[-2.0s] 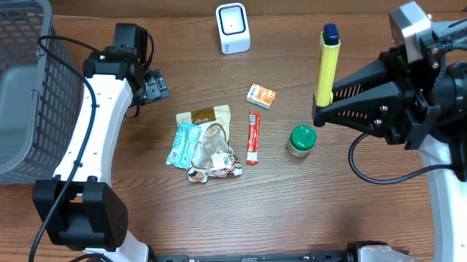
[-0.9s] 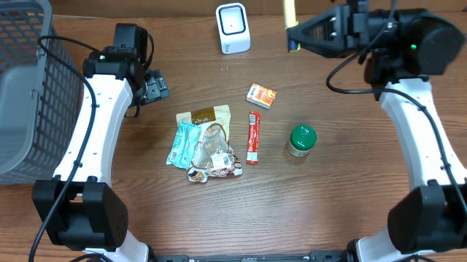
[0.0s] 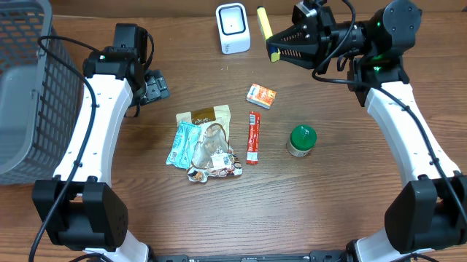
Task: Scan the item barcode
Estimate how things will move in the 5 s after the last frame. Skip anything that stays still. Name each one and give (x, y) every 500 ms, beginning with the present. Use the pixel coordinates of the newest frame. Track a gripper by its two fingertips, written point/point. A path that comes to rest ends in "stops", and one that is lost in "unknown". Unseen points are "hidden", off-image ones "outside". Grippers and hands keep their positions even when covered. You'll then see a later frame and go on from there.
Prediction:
yellow highlighter: (267, 34) (290, 34) (328, 20) (340, 13) (346, 22) (359, 25) (340, 27) (296, 32) (256, 41) (233, 61) (203, 107)
robot's right gripper: (273, 46)/(273, 50) (293, 39)/(292, 44) (328, 23)/(327, 28) (338, 15)/(336, 19) (340, 27)/(338, 31) (357, 25)/(355, 29) (355, 11)/(352, 15) (286, 33)/(285, 37) (266, 55)/(265, 56) (240, 80)/(240, 81) (216, 124)/(215, 125)

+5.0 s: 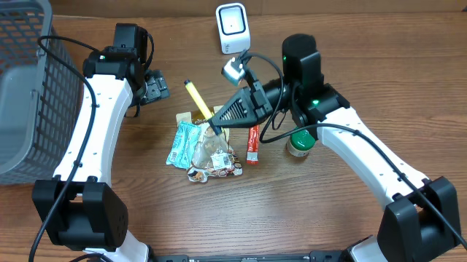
yellow highlighter: (203, 107) (206, 115) (216, 106) (227, 96) (235, 87) (234, 78) (234, 65) (262, 18) (282, 10) hidden hidden
robot's left gripper: (123, 106)/(158, 92) (123, 106)/(158, 92) (132, 93)/(160, 84) (188, 109)/(188, 109) (200, 120)/(200, 120) (170, 92)/(170, 92) (95, 87)/(135, 81) (76, 90)/(115, 77) stops
robot's right gripper: (216, 124)/(215, 125) (218, 132)/(217, 131) (232, 118)/(232, 118) (245, 107)/(244, 108) (244, 102)/(244, 102) (244, 92)/(243, 93) (245, 84)/(244, 83) (276, 3)/(275, 4) (283, 30)/(285, 31) outside (235, 18)/(238, 16)

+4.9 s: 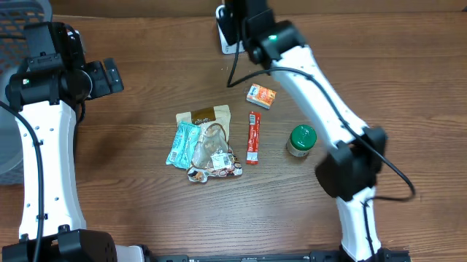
yellow highlighter: hidden (235, 6) hidden hidden hidden hidden (417, 116) (385, 143) (378, 148) stops
robot's right gripper: (234, 14)/(237, 12) (248, 27)/(251, 25) (241, 40)/(243, 39) (242, 43)/(245, 41) (275, 1)/outside (440, 31)/(446, 33) (408, 122)/(412, 125) (375, 144)/(385, 151) (351, 140)/(376, 158) (347, 123)/(374, 144) (347, 123)/(374, 144)

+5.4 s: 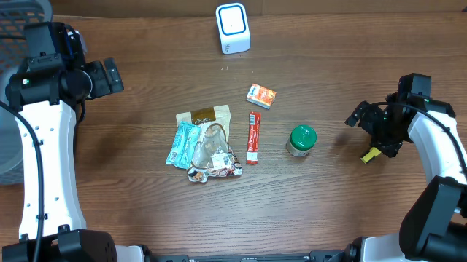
robot's right gripper: (347, 123)/(374, 144) (347, 123)/(374, 144) (347, 123)/(374, 144) (347, 121)/(374, 142) (345, 102)/(365, 119) (292, 120)/(327, 121) (289, 140)/(324, 139) (287, 143)/(318, 142) (290, 143)/(314, 144) stops

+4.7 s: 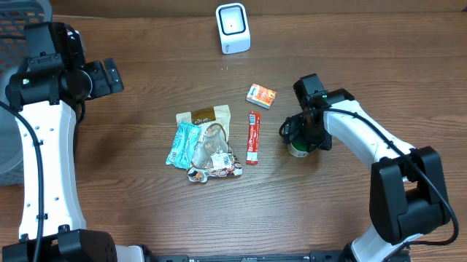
small jar with green lid: (301, 142) (301, 143) (301, 137) (291, 147) (282, 156) (275, 162) (273, 163) (273, 160) (275, 154) (276, 147) (274, 125)
robot's right gripper: (288, 141)/(314, 144) (289, 146)/(312, 148) (288, 139)/(310, 141) (270, 157)/(290, 164) (262, 162)/(281, 172) (260, 161)/(278, 174) (258, 160)/(275, 177) (257, 160)/(273, 178) (258, 155)/(275, 171) (263, 146)/(282, 157) (260, 119)/(277, 124)

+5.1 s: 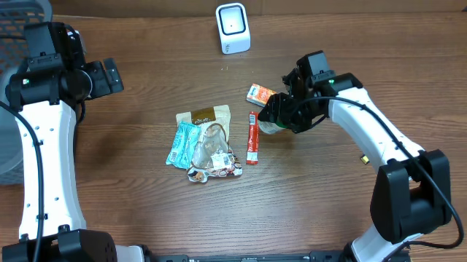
small jar with green lid: (274, 120) hidden hidden hidden (232, 1) (237, 9) (233, 7) (233, 5) (236, 9) (236, 13) hidden
robot's right gripper: (261, 119)/(279, 124) (251, 107)/(273, 103) (237, 64)/(258, 58) (222, 19)/(244, 14) outside (230, 12)/(250, 8) (227, 12)/(247, 8) (227, 9)/(247, 5) (229, 11)/(249, 8) (228, 7)/(248, 4) outside

